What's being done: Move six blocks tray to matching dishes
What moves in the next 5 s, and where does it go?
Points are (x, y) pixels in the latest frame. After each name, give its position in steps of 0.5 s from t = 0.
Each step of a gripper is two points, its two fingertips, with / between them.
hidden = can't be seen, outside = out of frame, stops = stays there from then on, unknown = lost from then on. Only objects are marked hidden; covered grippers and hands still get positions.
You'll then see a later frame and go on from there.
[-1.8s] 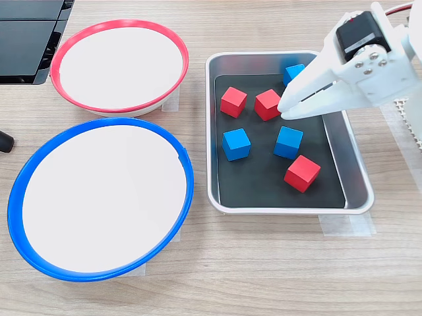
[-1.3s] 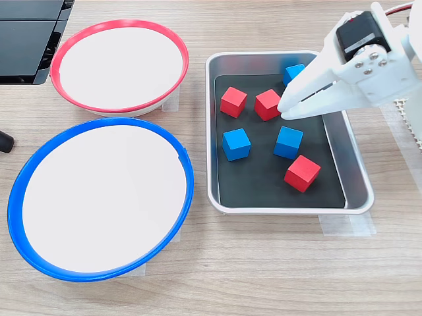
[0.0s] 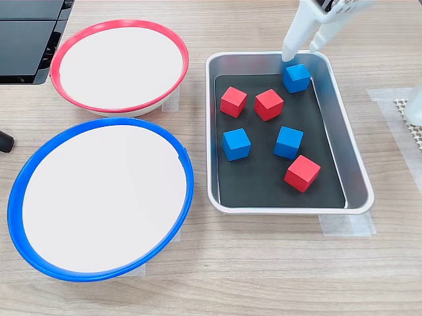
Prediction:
blue block: (297, 78) (299, 81) (278, 90) (186, 147) (110, 194) (80, 205) (80, 205) (80, 205) (79, 205) stops
blue block: (236, 144) (236, 144) (236, 144) (236, 144) (236, 144) (243, 147) (255, 152) (255, 154) (222, 171) (166, 196) (109, 221)
gripper: (308, 51)/(289, 57) (306, 76)/(291, 83) (291, 85)/(284, 89) (160, 164)/(147, 167) (187, 160)/(183, 162) (257, 128)/(238, 140) (250, 140)/(240, 148) (257, 147)/(240, 166) (263, 154)/(260, 162) (169, 146)/(157, 152) (180, 156)/(176, 159)

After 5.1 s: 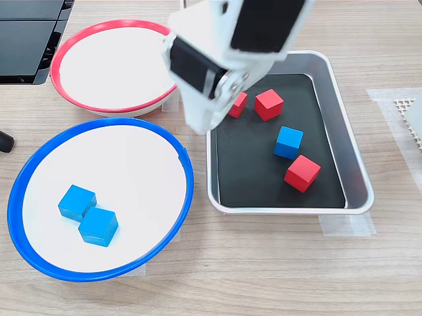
red block: (233, 102) (236, 100) (239, 99) (174, 66) (134, 60) (109, 73) (109, 73) (109, 73) (109, 73) (105, 68) (103, 66)
red block: (268, 105) (268, 105) (268, 105) (282, 108) (288, 109) (288, 109) (288, 109) (281, 98) (208, 87) (117, 85) (106, 86)
gripper: (207, 134)/(206, 135) (240, 79)/(224, 96) (240, 97)/(236, 103) (188, 55)/(179, 58) (151, 54)/(137, 55) (288, 78)/(279, 88) (291, 101)/(279, 117) (292, 103)/(288, 109) (182, 43)/(174, 45) (191, 44)/(185, 46) (290, 115)/(280, 133)

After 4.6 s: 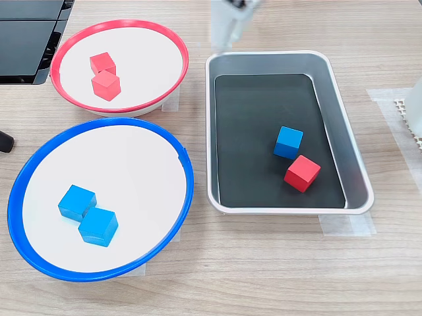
blue block: (288, 142) (288, 142) (289, 136) (222, 127) (113, 200) stops
red block: (302, 173) (302, 173) (302, 173) (302, 173) (302, 173) (302, 173) (302, 173) (306, 165) (220, 88) (138, 75) (126, 89)
gripper: (223, 53)/(221, 54) (287, 121)/(276, 141) (293, 132)/(290, 142) (234, 120)/(229, 128) (160, 152)/(133, 167) (301, 124)/(300, 128) (318, 159)/(300, 184) (311, 164)/(302, 178) (237, 88)/(230, 92) (156, 20)/(137, 21) (196, 23)/(196, 23)

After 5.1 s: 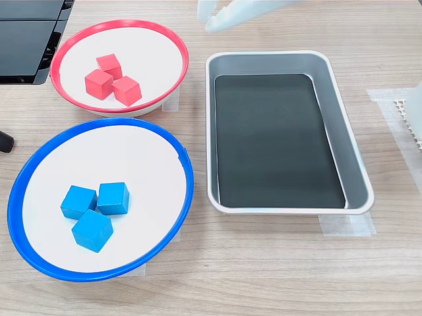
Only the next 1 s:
gripper: (206, 25)/(206, 25) (285, 108)/(285, 108) (284, 109)/(284, 109)

